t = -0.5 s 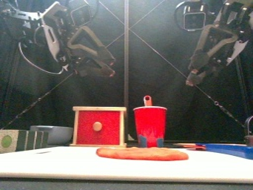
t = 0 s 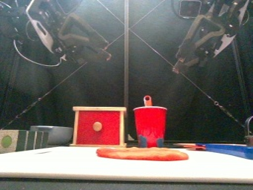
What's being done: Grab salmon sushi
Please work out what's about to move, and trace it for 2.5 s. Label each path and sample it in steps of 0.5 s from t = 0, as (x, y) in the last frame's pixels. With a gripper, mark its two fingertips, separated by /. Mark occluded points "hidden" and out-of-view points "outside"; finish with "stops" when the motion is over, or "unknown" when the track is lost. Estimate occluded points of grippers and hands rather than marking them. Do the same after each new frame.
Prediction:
left gripper: (107, 47)/(109, 58) (114, 63)/(114, 69) (110, 73)/(109, 78) (91, 83)/(92, 93) (77, 91)/(78, 98) (62, 101)/(61, 102)
right gripper: (179, 61)/(175, 71) (177, 78)/(176, 86) (178, 82)/(178, 88) (178, 84)/(178, 89) (180, 86)/(180, 92) (181, 87)/(182, 95)

